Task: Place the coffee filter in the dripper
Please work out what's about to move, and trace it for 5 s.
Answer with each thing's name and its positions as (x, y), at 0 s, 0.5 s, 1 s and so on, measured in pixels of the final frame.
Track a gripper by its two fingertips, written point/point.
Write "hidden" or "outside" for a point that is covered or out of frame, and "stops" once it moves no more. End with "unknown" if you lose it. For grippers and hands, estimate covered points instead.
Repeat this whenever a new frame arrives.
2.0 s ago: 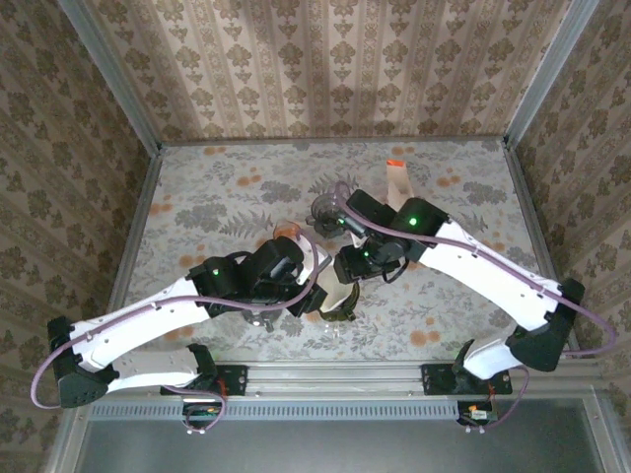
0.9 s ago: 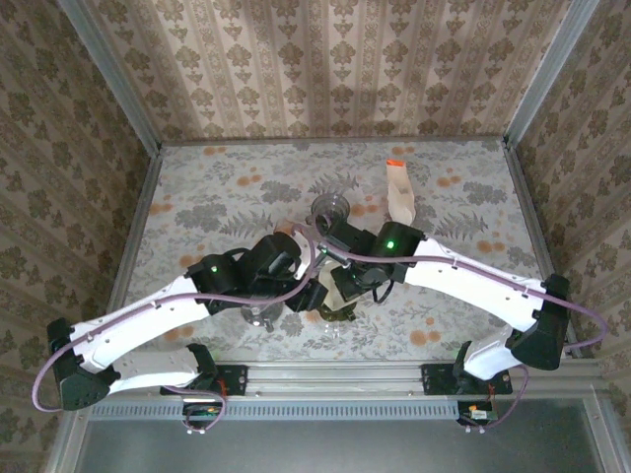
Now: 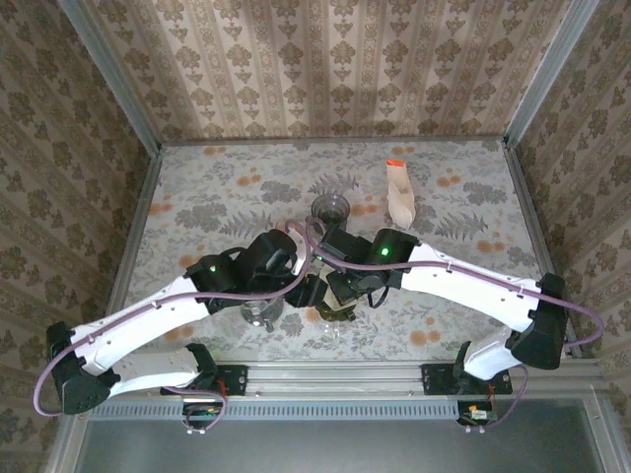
robot's left gripper: (309, 279)/(324, 288) (311, 279)/(324, 287) (309, 279)/(323, 287) (296, 270)/(316, 281) (290, 268)/(311, 278) (296, 275)/(315, 284) (300, 280)/(318, 289) (302, 288)/(315, 296) stops
robot's right gripper: (344, 286)/(345, 286) (340, 287)/(359, 278) (338, 281)/(364, 268) (333, 289)/(359, 277) (336, 296)/(361, 284) (334, 296)/(359, 285) (334, 295)/(360, 285) (333, 294)/(358, 284) (332, 293)/(357, 283) (336, 289)/(362, 280) (349, 288)/(370, 281)

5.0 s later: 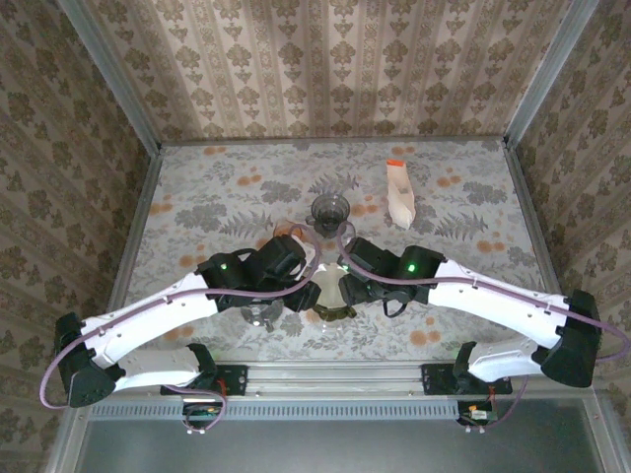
robot's left gripper: (304, 288)/(315, 294) (304, 288)/(315, 294) (303, 288)/(315, 294) (303, 287)/(315, 294) (303, 288)/(315, 294) (303, 287)/(315, 294) (303, 287)/(316, 293) (301, 284)/(318, 294) (293, 272)/(318, 285) (254, 251)/(288, 266) (234, 251)/(270, 261)
robot's right gripper: (349, 288)/(371, 281) (341, 288)/(367, 280) (331, 288)/(356, 279) (331, 291)/(356, 283) (330, 291)/(355, 283) (341, 280)/(367, 273) (351, 282)/(378, 274) (354, 276)/(382, 270) (361, 272)/(389, 266) (370, 308)/(394, 300) (348, 343)/(367, 327)

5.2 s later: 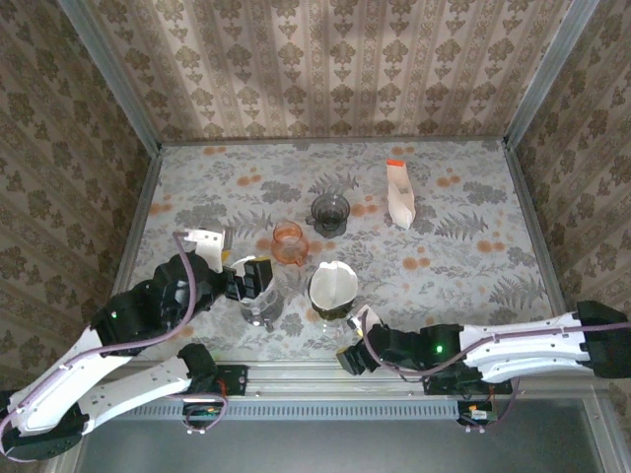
white paper coffee filter: (333, 285) (334, 284) (334, 284) (334, 284) (334, 284) (334, 284) (333, 282) (331, 280) (329, 275) (327, 268) (325, 264)
dark green dripper: (332, 297) (331, 296) (331, 296) (331, 296) (331, 296) (331, 296) (330, 294) (329, 292) (328, 287) (326, 280) (324, 276)
clear glass carafe: (331, 313) (331, 313) (331, 313) (331, 313) (331, 313) (331, 313) (330, 312) (329, 311) (328, 306) (326, 300) (324, 296)
robot's left gripper: (231, 250)/(268, 259) (231, 250)/(268, 258) (255, 259)/(285, 271) (274, 295)/(293, 306) (271, 280)/(299, 297) (258, 261)/(293, 281) (255, 256)/(291, 276) (256, 255)/(292, 275) (255, 255)/(292, 274) (250, 253)/(286, 272) (246, 252)/(283, 269)
robot's right gripper: (339, 351)/(358, 332) (336, 348)/(355, 329) (345, 338)/(367, 319) (367, 316)/(391, 302) (363, 317)/(395, 301) (348, 345)/(371, 324) (333, 351)/(354, 328) (334, 342)/(356, 322) (336, 329)/(359, 313) (332, 320)/(353, 305) (329, 311)/(350, 298)

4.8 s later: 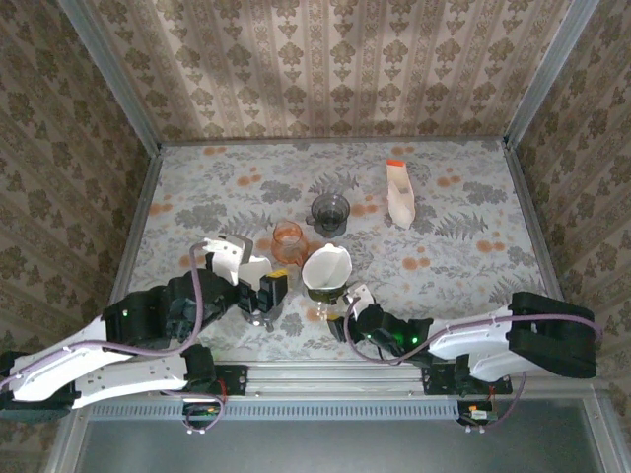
white paper coffee filter: (326, 267) (323, 260) (309, 243) (298, 230) (295, 222) stops
dark green dripper: (325, 279) (321, 272) (309, 255) (298, 241) (296, 235) stops
clear glass carafe: (325, 299) (321, 293) (309, 277) (299, 263) (296, 256) stops
orange glass carafe: (289, 243) (289, 243) (285, 239) (278, 231) (274, 227) stops
robot's left gripper: (248, 253)/(284, 271) (243, 251)/(280, 268) (232, 252)/(269, 268) (224, 253)/(262, 269) (223, 253)/(261, 268) (226, 251)/(265, 266) (206, 222)/(231, 215) (230, 216)/(244, 206) (246, 214)/(262, 205) (254, 219)/(264, 215) (255, 221)/(257, 220)
robot's right gripper: (331, 315)/(351, 301) (323, 305)/(343, 293) (310, 290)/(331, 280) (302, 276)/(322, 268) (297, 266)/(318, 259) (308, 277)/(329, 270) (322, 270)/(344, 262) (344, 267)/(367, 260) (358, 269)/(381, 263) (366, 270)/(389, 264) (369, 269)/(392, 264)

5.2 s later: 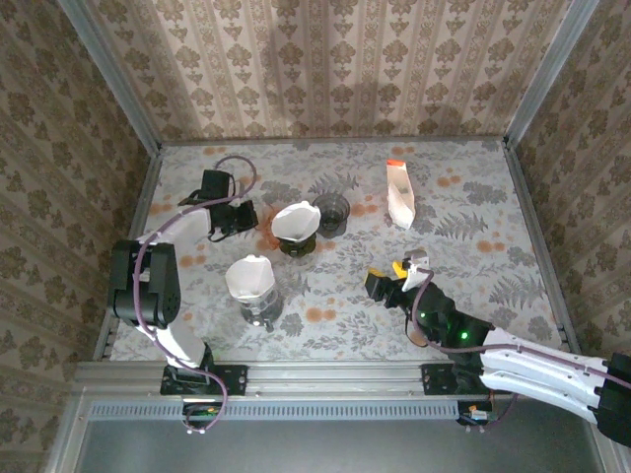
orange glass carafe: (270, 228) (252, 228) (249, 200) (295, 219) (349, 284) (355, 311) stops
robot's left gripper: (254, 222)/(255, 222) (231, 223)/(231, 223) (211, 203)/(211, 203) (274, 190)/(274, 191) (334, 264)/(334, 265) (345, 294)/(345, 294) (339, 294)/(341, 296) (337, 288)/(350, 299) (310, 237)/(345, 259) (263, 244)/(299, 262) (247, 246)/(285, 262)
robot's right gripper: (370, 269)/(393, 264) (371, 269)/(394, 264) (372, 268)/(395, 264) (377, 267)/(400, 264) (406, 258)/(433, 260) (412, 256)/(440, 260) (411, 257)/(439, 261) (398, 261)/(427, 262) (357, 228)/(385, 229) (338, 203)/(362, 207) (346, 207)/(363, 210)

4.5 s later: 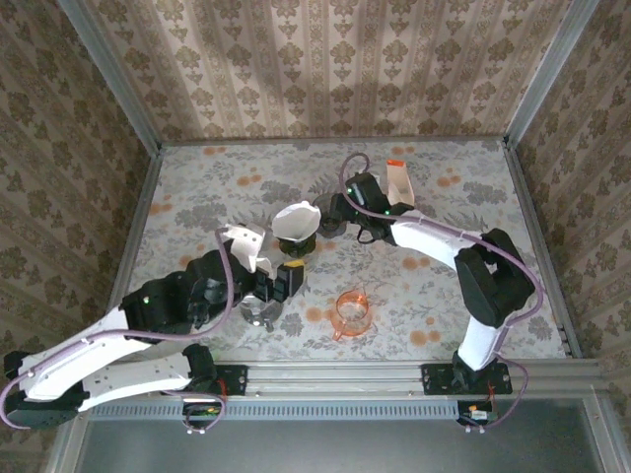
grey translucent dripper: (329, 214) (329, 214) (332, 213) (366, 219) (362, 264) (355, 298) stops
robot's left gripper: (263, 244)/(300, 262) (247, 246)/(285, 262) (242, 247)/(279, 262) (239, 248)/(277, 263) (232, 247)/(270, 261) (232, 248)/(269, 261) (231, 248)/(269, 261) (230, 248)/(268, 260) stops
robot's right gripper: (338, 203)/(362, 207) (346, 207)/(363, 210) (350, 206)/(353, 206) (382, 210)/(384, 210) (385, 243)/(387, 243) (370, 282)/(372, 282) (367, 282)/(368, 281) (361, 284)/(377, 282) (375, 244)/(400, 244) (388, 188)/(402, 187) (394, 197)/(407, 194)

